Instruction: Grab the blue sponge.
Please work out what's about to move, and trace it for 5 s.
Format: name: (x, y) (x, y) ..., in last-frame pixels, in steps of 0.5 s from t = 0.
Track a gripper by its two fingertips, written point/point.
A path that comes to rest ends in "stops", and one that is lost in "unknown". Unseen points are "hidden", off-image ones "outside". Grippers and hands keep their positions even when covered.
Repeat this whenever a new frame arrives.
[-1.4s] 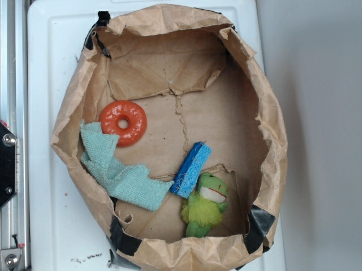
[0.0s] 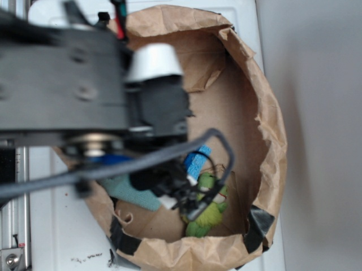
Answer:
blue sponge: (191, 170) (191, 170) (191, 170) (191, 170) (190, 171) (192, 174) (204, 187) (200, 187) stops
green plush frog: (205, 205) (205, 205) (205, 205) (205, 206) (205, 206) (208, 207) (235, 207) (219, 209) (212, 210) (213, 210) (215, 209)
black robot gripper: (152, 116)/(153, 178) (195, 120)/(188, 178) (201, 123)/(193, 176) (200, 125)/(193, 177) (195, 132)/(192, 182) (196, 145)/(196, 189) (235, 168)/(229, 201) (221, 172)/(218, 201) (203, 152)/(198, 189) (190, 135)/(191, 182) (184, 141)/(189, 187)

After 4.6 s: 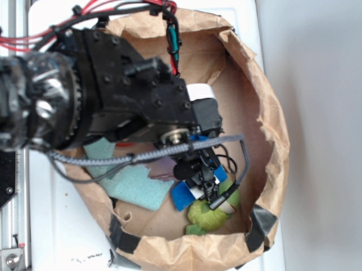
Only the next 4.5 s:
blue sponge: (199, 186) (198, 185) (198, 184) (200, 186) hidden hidden hidden hidden hidden (184, 137)
green plush frog: (213, 209) (216, 209) (218, 208) (224, 211) (232, 216) (238, 219) (238, 221) (234, 221) stops
black robot gripper: (188, 133)/(191, 182) (183, 143)/(188, 188) (178, 154)/(186, 195) (189, 161)/(193, 202) (202, 178)/(201, 212) (205, 193)/(203, 220) (204, 197)/(203, 221) (199, 188)/(198, 212) (207, 151)/(205, 177) (207, 117)/(206, 145)

